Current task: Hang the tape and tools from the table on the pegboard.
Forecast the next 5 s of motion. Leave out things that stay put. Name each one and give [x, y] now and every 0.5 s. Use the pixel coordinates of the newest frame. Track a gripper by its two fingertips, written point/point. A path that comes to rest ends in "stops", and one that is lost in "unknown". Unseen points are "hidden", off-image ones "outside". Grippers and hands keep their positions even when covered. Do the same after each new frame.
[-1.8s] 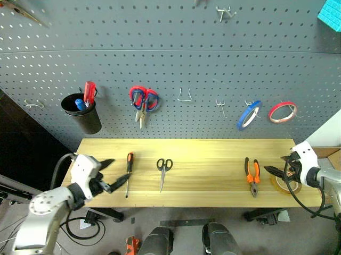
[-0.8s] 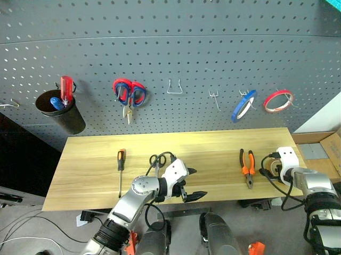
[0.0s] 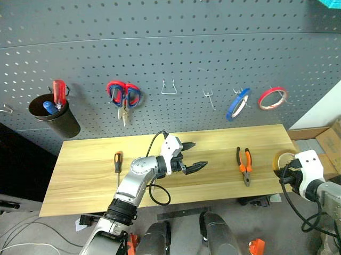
yellow tape roll: [286, 162] [242, 129] [210, 113] [204, 112] [203, 111] [204, 106] [204, 100] [204, 99] [208, 100] hidden hidden
orange and black pliers: [245, 166] [239, 165] [238, 167] [238, 170] [239, 171] [241, 166] [242, 161] [241, 158] [193, 106] [165, 69] [166, 65]
black-handled scissors: hidden hidden [151, 175] [152, 177] [152, 177] [152, 173] [151, 168] [151, 166] [154, 167] [157, 167] [157, 167]
orange and black screwdriver: [118, 173] [114, 177] [114, 181] [115, 182] [116, 182] [115, 177] [113, 173] [114, 171] hidden hidden hidden
left gripper: [196, 144]/[208, 162] [181, 134]/[196, 152] [168, 132]/[184, 149] [166, 131]/[182, 148] [171, 139]/[186, 157] [175, 155]/[188, 174] [175, 162]/[189, 183] [173, 159]/[188, 179] [146, 123]/[168, 138] [133, 115]/[159, 126] [130, 115]/[158, 125]
right gripper: [274, 171]/[280, 167] [230, 142]/[236, 138] [199, 127]/[205, 122] [194, 125]/[199, 120] [208, 153]/[221, 141] [226, 168]/[243, 159] [235, 166]/[248, 163] [235, 162]/[244, 160] [188, 117]/[198, 110] [155, 78]/[173, 66] [156, 73]/[175, 60]

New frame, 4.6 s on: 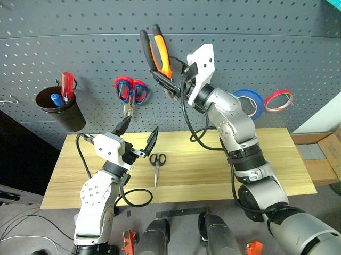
orange and black pliers: [161, 63] [167, 65] [173, 69] [173, 77] [174, 83] [176, 79] [176, 74] [173, 73] [176, 75] [181, 78] [182, 83]
black-handled scissors: [157, 167] [157, 167] [157, 167] [157, 168] [156, 169] [157, 166] [156, 164] [157, 164] [151, 148] [143, 123] [128, 107]
left gripper: [131, 115]/[158, 126] [130, 115]/[157, 125] [128, 116]/[156, 126] [127, 117]/[154, 128] [130, 134]/[154, 143] [124, 160]/[154, 163] [134, 169]/[163, 169] [147, 169]/[160, 170] [146, 154]/[152, 155] [138, 129]/[144, 131] [123, 116]/[129, 117]
right gripper: [150, 71]/[169, 58] [158, 73]/[176, 61] [165, 78]/[182, 64] [161, 82]/[184, 69] [185, 92]/[207, 77] [189, 161]/[200, 140] [184, 180]/[194, 158] [183, 180]/[193, 157] [177, 173]/[185, 148] [166, 164]/[172, 136] [161, 160]/[166, 129]

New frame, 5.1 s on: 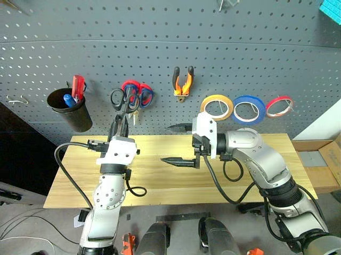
yellow tape roll: [217, 107] [217, 109] [217, 111] [217, 111] [217, 111] [215, 111] [214, 112] [212, 113] [211, 114] [212, 114] [215, 110]
orange and black pliers: [182, 84] [184, 87] [184, 89] [183, 89] [184, 90] [182, 90] [181, 91] [180, 93] [179, 94] [179, 93] [181, 89]
black-handled scissors: [124, 105] [130, 107] [134, 105] [135, 112] [135, 106] stops
left gripper: [119, 114]/[125, 115] [125, 115]/[130, 116] [129, 112]/[134, 114] [131, 119]/[136, 120] [130, 114]/[136, 115] [132, 117]/[137, 118] [133, 114]/[138, 115] [134, 114]/[138, 115] [130, 116]/[141, 117] [113, 140]/[134, 140] [105, 163]/[129, 161]
right gripper: [160, 159]/[166, 128] [159, 155]/[165, 124] [160, 152]/[167, 121] [161, 152]/[167, 122] [160, 153]/[166, 122] [155, 146]/[165, 114] [156, 139]/[166, 109] [157, 138]/[167, 109] [156, 138]/[166, 110] [156, 145]/[166, 116] [160, 169]/[167, 141]

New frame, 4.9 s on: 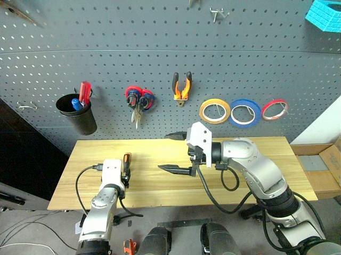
orange and black pliers: [181, 89] [180, 86] [181, 85] [179, 84] [177, 83] [188, 85] [186, 88] [184, 88] [181, 88] [179, 90] [180, 91]
black-handled scissors: [137, 108] [134, 106] [133, 104] [130, 103] [127, 103] [139, 104] [139, 105] [136, 108] [133, 109] [133, 109] [136, 108]
orange and black screwdriver: [126, 173] hidden [124, 171] hidden [105, 167] [69, 80] [54, 53] [64, 57] [75, 90] [78, 98] [82, 98]
left gripper: [104, 163]/[128, 160] [109, 165]/[133, 163] [103, 162]/[126, 160] [112, 162]/[123, 162] [102, 160]/[108, 160] [61, 75]/[73, 75] [44, 45]/[57, 45] [56, 49]/[68, 50] [44, 51]/[80, 55] [81, 95]/[113, 102] [121, 142]/[142, 149]
right gripper: [158, 166]/[164, 137] [170, 178]/[180, 157] [172, 179]/[182, 158] [173, 173]/[182, 152] [169, 167]/[176, 143] [151, 170]/[151, 137] [136, 135]/[145, 105] [137, 122]/[150, 94] [138, 123]/[150, 95] [163, 139]/[175, 116] [192, 157]/[204, 143]

